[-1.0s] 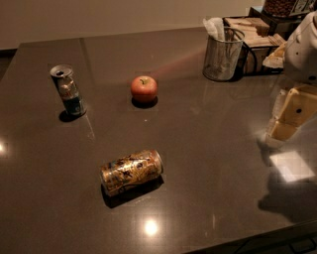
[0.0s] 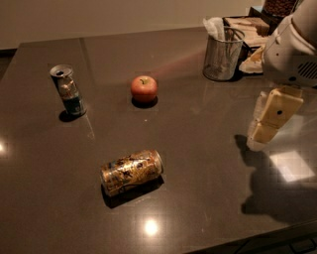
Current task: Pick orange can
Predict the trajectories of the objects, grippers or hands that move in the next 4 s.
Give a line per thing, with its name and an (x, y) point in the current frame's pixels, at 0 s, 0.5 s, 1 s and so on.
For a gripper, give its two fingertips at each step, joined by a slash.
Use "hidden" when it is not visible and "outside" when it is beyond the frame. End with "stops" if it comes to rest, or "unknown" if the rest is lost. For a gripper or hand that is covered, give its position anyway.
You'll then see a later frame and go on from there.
orange can: (132, 173) (132, 173) (132, 173) (132, 173) (132, 173) (136, 165) (140, 157) (145, 147) (153, 131)
robot gripper: (254, 148)/(240, 68) (223, 167)/(206, 87) (191, 186)/(171, 106) (167, 201)/(146, 122) (157, 208)/(137, 131) (156, 192)/(142, 135) (156, 177)/(146, 138) (159, 162)/(153, 135) (167, 148)/(162, 120)

